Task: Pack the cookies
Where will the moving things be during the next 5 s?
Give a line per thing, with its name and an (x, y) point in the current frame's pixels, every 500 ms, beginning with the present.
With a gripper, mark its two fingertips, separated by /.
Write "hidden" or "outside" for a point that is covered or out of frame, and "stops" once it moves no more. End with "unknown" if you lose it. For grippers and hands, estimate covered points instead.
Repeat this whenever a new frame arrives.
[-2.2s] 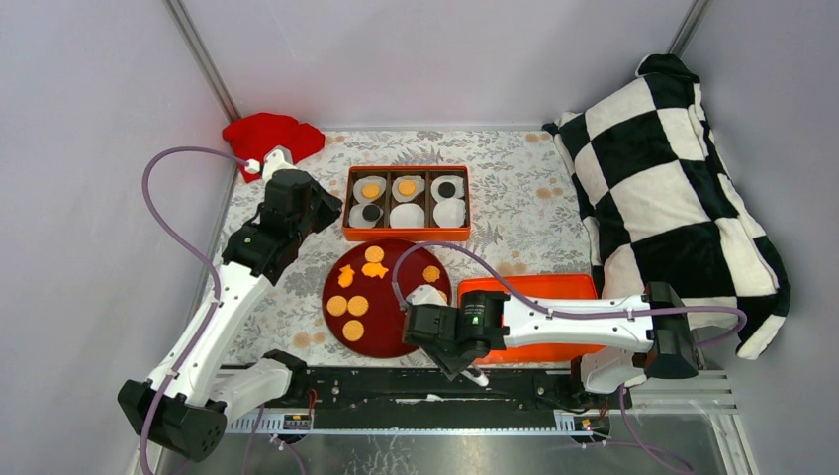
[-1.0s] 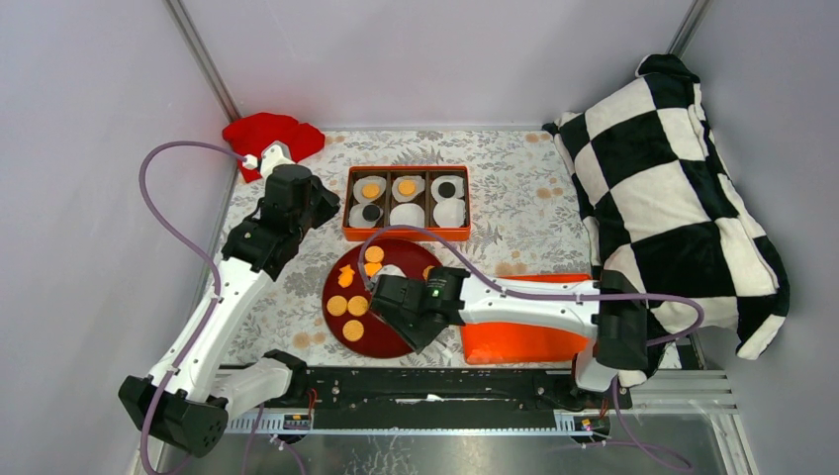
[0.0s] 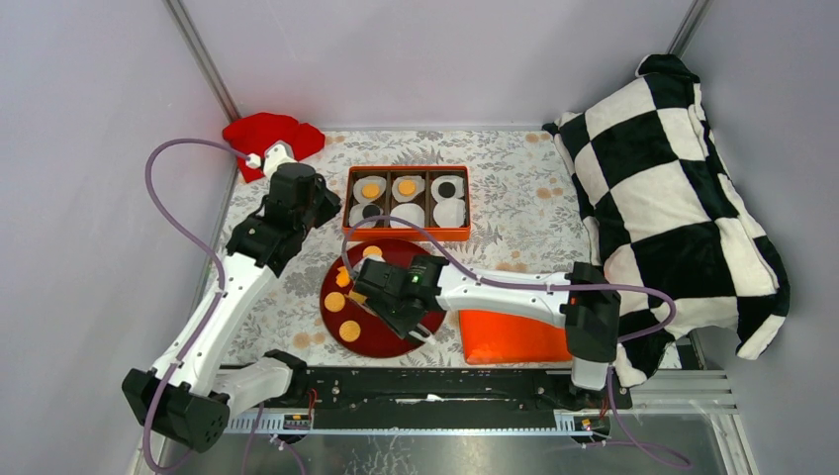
round yellow cookie: (358, 297) (376, 215) hidden hidden hidden hidden (444, 213) stops
metal tongs: (392, 318) (416, 239) (450, 210) (453, 219) (449, 216) (437, 211) (430, 264) (421, 345) (404, 358) (395, 356) (393, 351)
robot's left gripper: (334, 199)/(338, 196) (340, 188)/(344, 185) (350, 178)/(354, 177) (354, 181)/(358, 180) (352, 157)/(357, 154) (342, 122)/(347, 119) (342, 171)/(345, 169) (329, 204)/(332, 202) (323, 212)/(326, 210) stops
robot's right gripper: (400, 329)/(409, 318) (425, 248)/(437, 241) (455, 234)/(467, 229) (457, 247)/(470, 241) (448, 228)/(466, 221) (423, 194)/(438, 188) (437, 284)/(449, 276) (422, 354)/(432, 342) (416, 378)/(427, 360) (402, 376)/(412, 358) (398, 367)/(407, 353)

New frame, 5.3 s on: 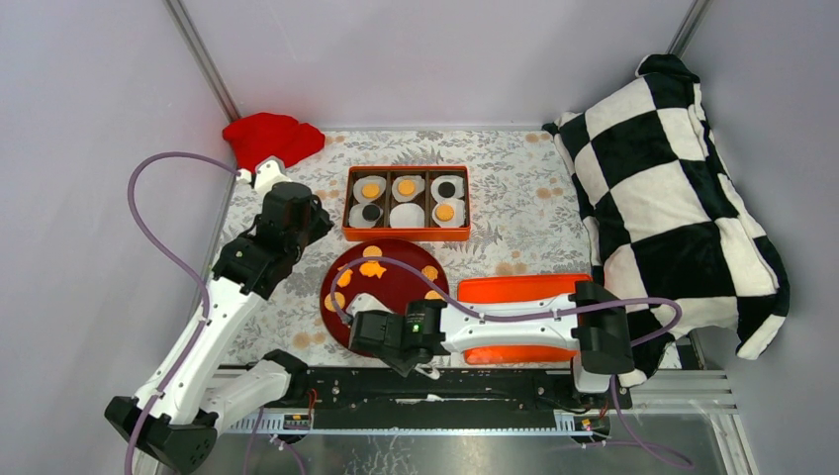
metal tongs: (392, 348) (401, 314) (411, 276) (422, 238) (423, 237) (423, 237) (487, 203) (518, 197) (532, 201) (541, 202) (543, 201)
robot's left gripper: (323, 215)/(327, 212) (326, 202)/(329, 200) (332, 199)/(336, 197) (334, 198)/(338, 196) (336, 196)/(340, 194) (337, 195)/(342, 193) (348, 194)/(348, 194) (357, 197)/(357, 197) (364, 204)/(364, 204) (379, 237)/(379, 237) (396, 272)/(396, 272)
robot's right gripper: (402, 360)/(411, 346) (423, 293)/(435, 283) (421, 253)/(434, 245) (425, 251)/(437, 243) (424, 254)/(436, 246) (426, 250)/(439, 242) (486, 210)/(500, 208) (511, 203)/(522, 204) (530, 218)/(544, 221) (521, 194)/(549, 201) (494, 249)/(509, 249)

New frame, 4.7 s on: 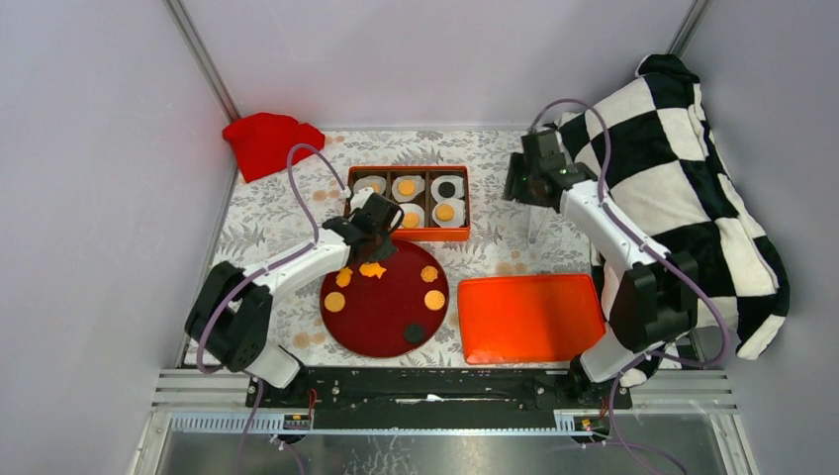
orange box lid: (531, 319) (531, 319) (532, 319) (532, 319) (525, 314) (486, 298) (483, 294) (491, 291) (486, 280) (477, 265) (462, 240)
robot's left gripper: (385, 252)/(385, 252) (407, 293)/(407, 293) (406, 260)/(406, 260) (391, 256)/(391, 256) (406, 254)/(412, 253) (426, 253)/(445, 255) (435, 273)/(451, 277) (450, 268)/(450, 268) (451, 244)/(451, 244) (439, 235)/(439, 235) (388, 154)/(388, 154)
robot's right gripper: (507, 196)/(525, 199) (494, 259)/(511, 259) (466, 328)/(482, 324) (458, 334)/(461, 334) (467, 341)/(467, 341) (450, 331)/(450, 331) (451, 323)/(451, 323) (453, 319)/(453, 319) (448, 292)/(464, 277) (460, 273)/(463, 270) (448, 234)/(452, 231)

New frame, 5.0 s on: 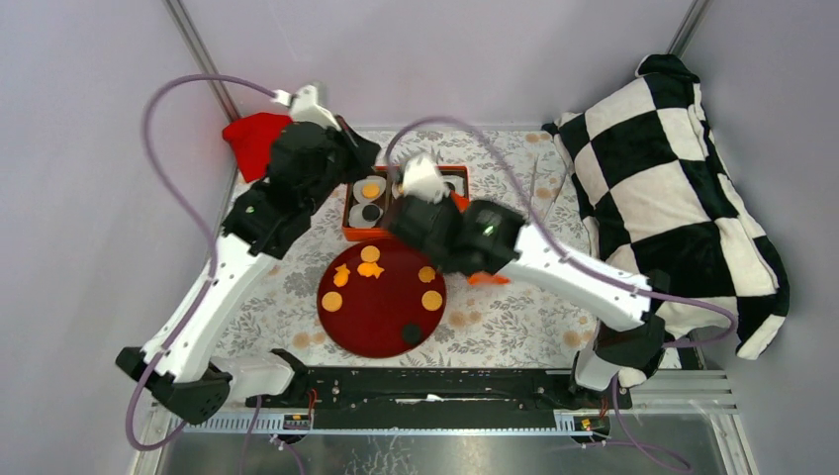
orange box lid: (461, 239) (427, 203) (393, 167) (398, 171) (407, 181) (414, 189) (418, 194) (418, 198) (417, 198) (416, 198) (409, 198)
robot's left gripper: (379, 145)/(379, 145) (342, 141)/(342, 141) (337, 145)/(337, 145) (340, 158)/(340, 158) (353, 176)/(353, 176) (368, 194)/(368, 194) (388, 209)/(388, 209) (400, 205)/(400, 205) (359, 174)/(359, 174) (325, 224)/(325, 224) (340, 199)/(340, 199)
robot's right gripper: (443, 220)/(448, 218) (448, 139)/(451, 139) (428, 139)/(429, 141) (427, 158)/(427, 160) (445, 161)/(446, 163) (451, 174)/(452, 177) (460, 176)/(467, 187) (477, 172)/(490, 186) (494, 179)/(497, 181) (491, 204)/(491, 204) (473, 211)/(473, 211)

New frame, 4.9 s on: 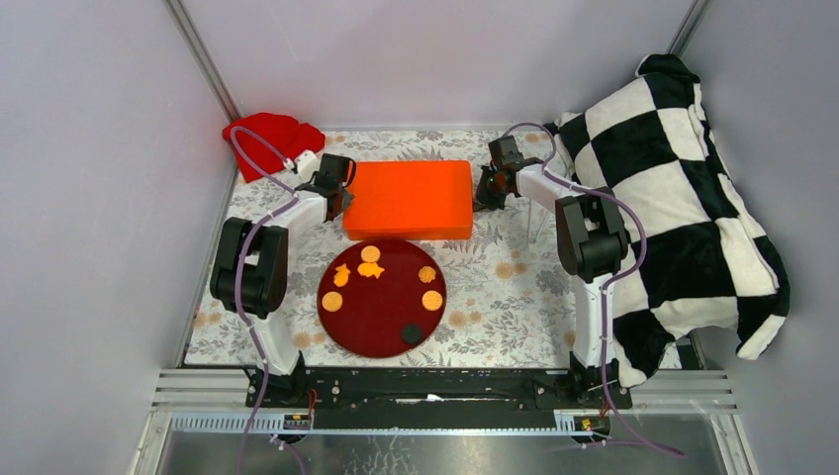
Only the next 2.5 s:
robot's left gripper: (339, 203)/(339, 203) (340, 198)/(340, 198) (347, 185)/(347, 185) (357, 198)/(357, 198) stops
robot's right gripper: (472, 210)/(472, 210) (500, 194)/(500, 194) (484, 156)/(484, 156) (463, 173)/(463, 173) (463, 176)/(463, 176) (469, 162)/(469, 163)

